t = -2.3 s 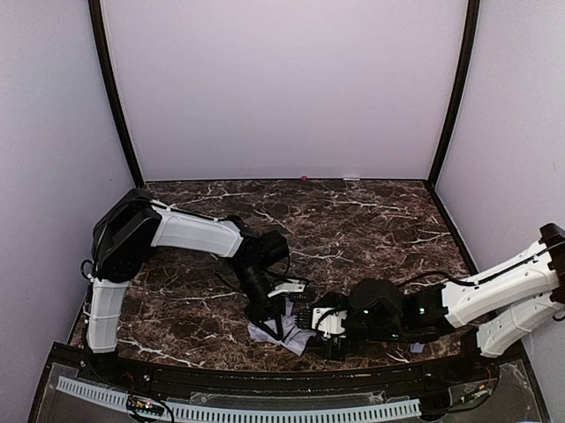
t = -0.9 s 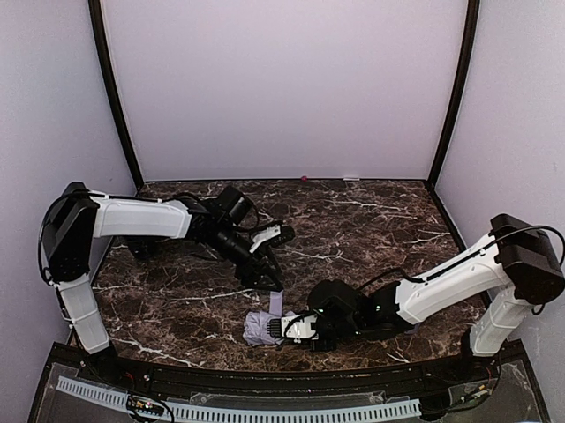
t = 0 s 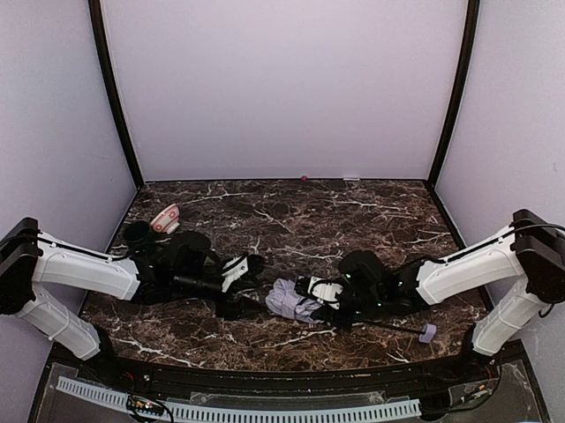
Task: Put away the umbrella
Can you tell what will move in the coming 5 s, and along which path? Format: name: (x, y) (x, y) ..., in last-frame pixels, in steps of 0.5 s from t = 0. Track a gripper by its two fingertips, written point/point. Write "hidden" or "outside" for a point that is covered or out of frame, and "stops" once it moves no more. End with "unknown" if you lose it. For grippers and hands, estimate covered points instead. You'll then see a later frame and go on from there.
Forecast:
lavender folding umbrella: (311, 305) (314, 266) (318, 236) (323, 199) (324, 170) (323, 164) (323, 165) (323, 166) (324, 166) (325, 202) (313, 262)
robot's left gripper: (263, 286)/(266, 309) (264, 269)/(268, 296) (285, 255)/(284, 287) (288, 239)/(294, 280) (274, 213)/(280, 239) (307, 225)/(309, 261) (325, 241)/(314, 276) (327, 249)/(321, 267) (329, 257)/(329, 257) (294, 239)/(294, 239) (304, 219)/(304, 219)
robot's right gripper: (311, 315)/(313, 306) (319, 272)/(322, 263) (323, 249)/(326, 239) (328, 202)/(331, 191) (335, 179)/(336, 166) (332, 177)/(334, 164) (332, 177)/(334, 164) (332, 177)/(333, 165) (332, 177)/(334, 164) (339, 204)/(339, 192) (316, 277)/(313, 267)

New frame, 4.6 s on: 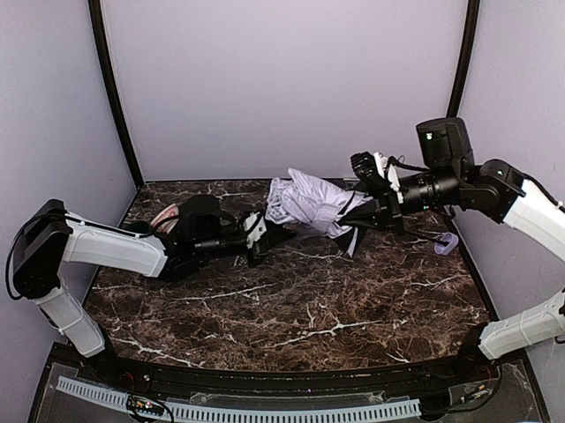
lavender folding umbrella: (325, 211) (309, 281) (309, 302) (309, 300) (308, 296) (309, 290) (309, 290) (307, 287) (306, 284) stops
robot's left gripper: (292, 233)/(292, 233) (305, 221)/(305, 221) (295, 258)/(295, 258) (283, 284)/(283, 284) (284, 295)/(284, 295) (287, 303)/(287, 303) (288, 304)/(288, 304) (286, 304)/(285, 305) (289, 295)/(287, 308) (264, 288)/(262, 302) (262, 273)/(263, 293)
robot's right gripper: (336, 219)/(334, 208) (316, 286)/(313, 277) (309, 306)/(309, 300) (300, 300)/(300, 297) (301, 297)/(303, 294) (306, 291)/(313, 288) (307, 292)/(314, 288) (303, 296)/(305, 293) (304, 289)/(306, 286) (307, 284)/(310, 280) (308, 287)/(311, 282)

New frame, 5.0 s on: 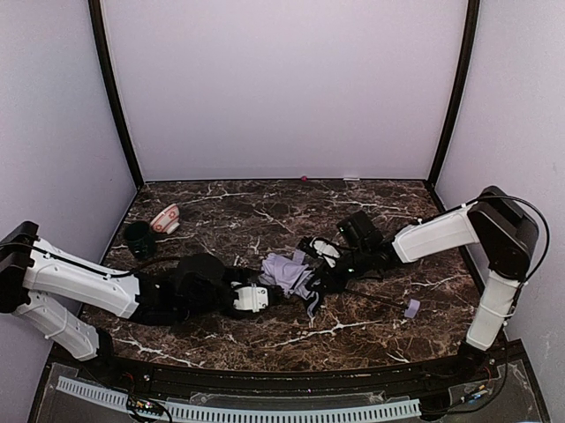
lavender folding umbrella: (305, 281) (305, 244) (305, 210) (307, 191) (307, 195) (308, 224) (318, 225) (311, 186) (309, 177) (309, 190) (307, 241)
robot's left gripper: (261, 270)/(263, 291) (245, 247)/(257, 273) (267, 249)/(273, 284) (289, 247)/(293, 279) (266, 231)/(276, 271) (254, 212)/(267, 260) (269, 229)/(280, 271) (256, 229)/(267, 267) (294, 258)/(294, 283) (295, 269)/(295, 269) (284, 205)/(284, 205)
robot's right gripper: (308, 287)/(311, 282) (312, 249)/(314, 243) (318, 207)/(319, 200) (323, 192)/(323, 183) (326, 204)/(326, 195) (321, 227)/(321, 219) (332, 226)/(332, 218) (329, 190)/(329, 181) (327, 183)/(327, 173) (328, 187)/(328, 177) (323, 266)/(320, 257)

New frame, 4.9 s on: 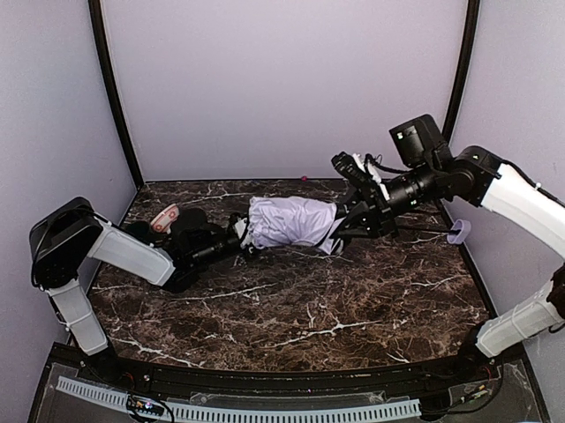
lavender folding umbrella: (308, 224) (305, 290) (307, 282) (309, 279) (308, 282) (308, 280) (308, 279) (308, 280) (311, 274) (316, 256) (319, 237)
robot's left gripper: (280, 222)/(280, 222) (293, 213)/(293, 213) (291, 252)/(291, 252) (288, 297)/(288, 297) (291, 301)/(291, 301) (291, 299)/(291, 299) (291, 299)/(291, 299) (291, 298)/(291, 298) (290, 298)/(290, 298) (278, 280)/(274, 303) (259, 228)/(266, 246)
robot's right gripper: (328, 234)/(325, 225) (318, 304)/(316, 298) (308, 278)/(308, 276) (313, 290)/(314, 291) (312, 288)/(314, 288) (312, 282)/(317, 282) (319, 275)/(332, 266) (291, 274)/(301, 256) (295, 287)/(299, 277) (299, 282)/(301, 278) (309, 230)/(312, 225)

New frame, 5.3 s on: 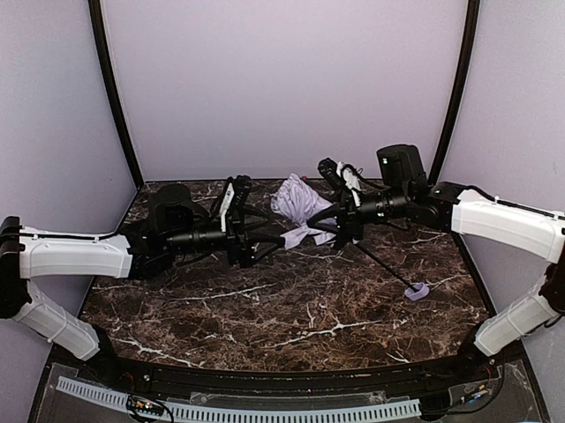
lavender folding umbrella: (318, 221) (314, 219) (311, 234) (307, 263) (306, 267) (304, 267) (303, 267) (302, 263) (305, 241) (308, 220) (310, 204)
robot's left gripper: (275, 219)/(284, 242) (289, 234)/(293, 247) (293, 250)/(293, 250) (278, 272)/(278, 272) (275, 270)/(275, 270) (276, 272)/(276, 272) (276, 272)/(276, 272) (276, 273)/(276, 273) (268, 241)/(268, 241) (273, 224)/(273, 224) (287, 227)/(287, 227)
robot's right gripper: (308, 223)/(310, 216) (304, 223)/(305, 216) (298, 238)/(299, 232) (293, 269)/(297, 267) (296, 268)/(311, 261) (296, 268)/(315, 248) (302, 285)/(320, 261) (304, 273)/(309, 268) (306, 254)/(310, 251) (313, 222)/(313, 222) (311, 215)/(310, 216)

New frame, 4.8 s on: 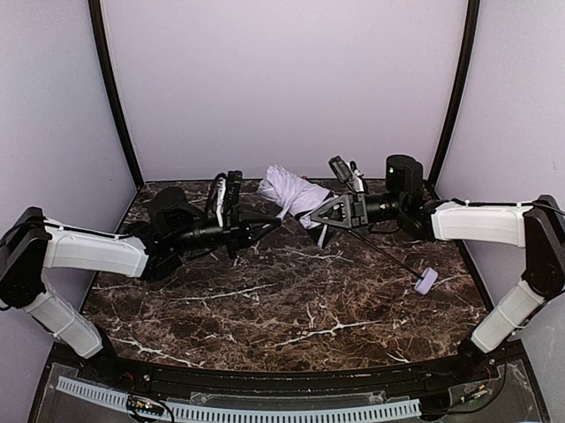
lavender folding umbrella: (311, 205) (309, 202) (307, 202) (307, 200) (305, 192) (304, 206) (303, 248) (305, 272) stops
robot's left gripper: (280, 223)/(280, 223) (282, 224)/(282, 224) (287, 227)/(287, 227) (288, 223)/(288, 223) (284, 209)/(284, 209) (285, 206)/(285, 206) (284, 271)/(284, 271) (283, 287)/(283, 287) stops
robot's right gripper: (312, 215)/(311, 216) (312, 213)/(311, 213) (309, 213)/(309, 214) (307, 212)/(307, 213) (303, 205)/(303, 206) (302, 208)/(303, 208) (295, 265)/(296, 267) (301, 275)/(306, 280) (312, 262)/(331, 270) (303, 272)/(321, 244) (300, 292)/(309, 258)

